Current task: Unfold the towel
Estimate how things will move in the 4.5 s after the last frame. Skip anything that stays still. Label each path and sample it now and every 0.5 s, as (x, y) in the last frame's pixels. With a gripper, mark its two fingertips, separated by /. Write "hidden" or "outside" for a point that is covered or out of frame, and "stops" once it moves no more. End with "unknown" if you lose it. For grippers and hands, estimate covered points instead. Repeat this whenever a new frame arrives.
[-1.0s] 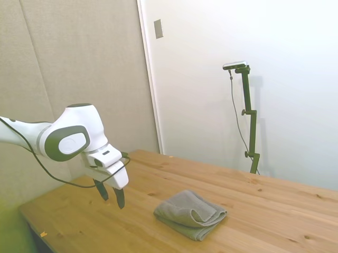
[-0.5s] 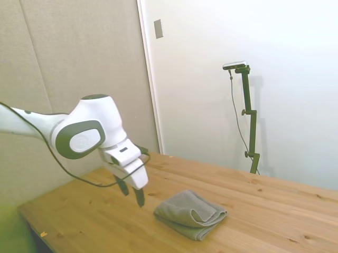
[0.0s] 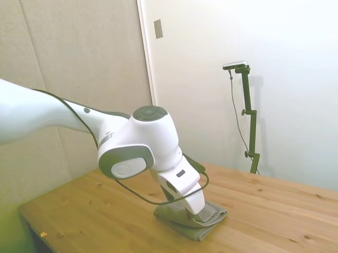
gray towel: (190, 215) (190, 215) (190, 215) (190, 215) (190, 215) (190, 215) (187, 209) (183, 204) (177, 204) (171, 204)
gripper: (191, 218)/(173, 201) (195, 225)/(177, 208) (197, 225)/(179, 208) (197, 225)/(179, 208) (193, 222)/(183, 212) (190, 220)/(186, 215) (185, 196)/(185, 196) (156, 167)/(156, 167) (138, 173)/(138, 173) (133, 178)/(130, 177)

